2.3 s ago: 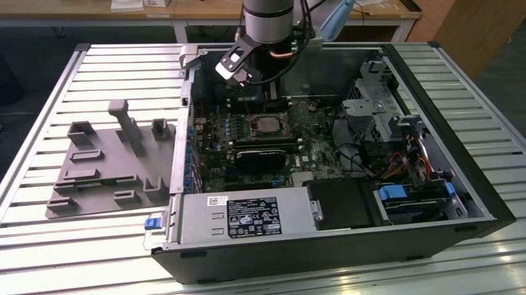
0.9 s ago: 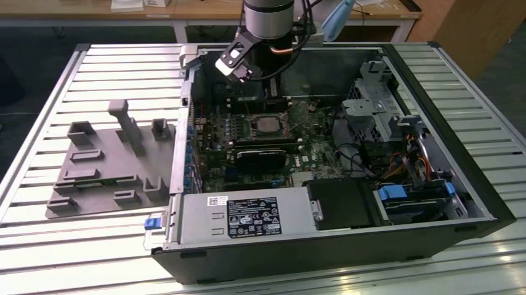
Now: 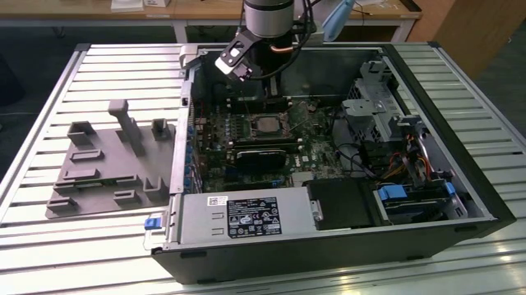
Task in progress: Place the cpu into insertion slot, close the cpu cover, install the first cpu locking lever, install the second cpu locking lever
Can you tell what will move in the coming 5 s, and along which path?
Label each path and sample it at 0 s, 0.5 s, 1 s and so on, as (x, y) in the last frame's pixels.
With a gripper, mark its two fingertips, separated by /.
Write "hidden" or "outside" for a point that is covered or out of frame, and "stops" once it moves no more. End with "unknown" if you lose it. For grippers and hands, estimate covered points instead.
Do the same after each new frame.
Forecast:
gripper: (271, 113)/(271, 113) (271, 110)/(271, 110) (271, 110)/(271, 110) (273, 110)/(273, 110) (276, 110)/(276, 109) (280, 109)/(280, 109) (283, 109)/(283, 109) (286, 109)/(286, 109) (290, 108)/(290, 108) (294, 108)/(294, 108) (298, 107)/(298, 107)

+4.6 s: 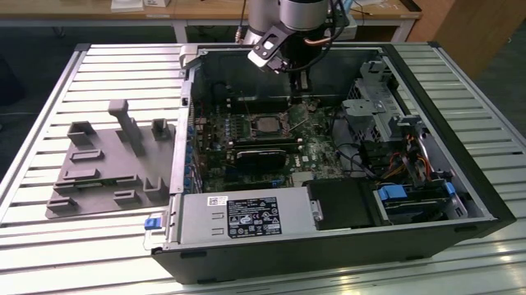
gripper: (295, 108)/(295, 108) (298, 107)/(298, 107) (303, 107)/(303, 107) (307, 107)/(307, 107) (309, 107)/(309, 107) (312, 108)/(312, 108) (314, 109)/(314, 109) (313, 112)/(313, 112) stops

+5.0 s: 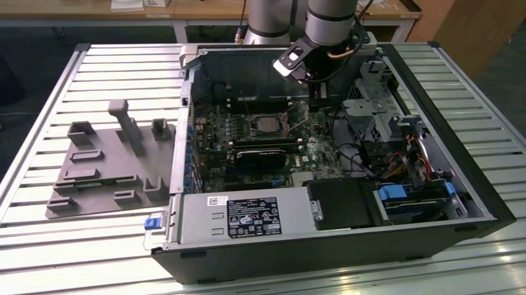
metal cpu cover frame: (295, 116) (294, 116) (292, 115) (292, 115) (290, 115) (286, 114) (283, 114) (281, 114) (278, 115) (276, 117) (274, 118)
gripper: (311, 114)/(311, 114) (306, 115)/(306, 115) (304, 115)/(304, 115) (303, 115)/(303, 115) (298, 115)/(298, 115) (292, 116)/(292, 116) (289, 116)/(289, 116) (286, 116)/(286, 116) (284, 116)/(284, 116) (282, 117)/(282, 117) (279, 118)/(279, 118)

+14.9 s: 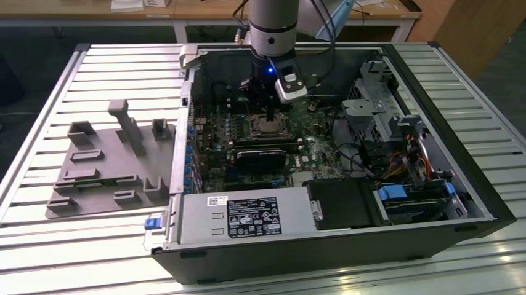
gripper: (270, 122)/(270, 122) (270, 122)/(270, 122) (270, 122)/(270, 122) (270, 121)/(270, 121) (270, 120)/(270, 120) (270, 118)/(270, 118) (270, 118)/(270, 118) (270, 118)/(270, 118) (270, 118)/(270, 118) (265, 118)/(265, 118) (258, 119)/(258, 119)

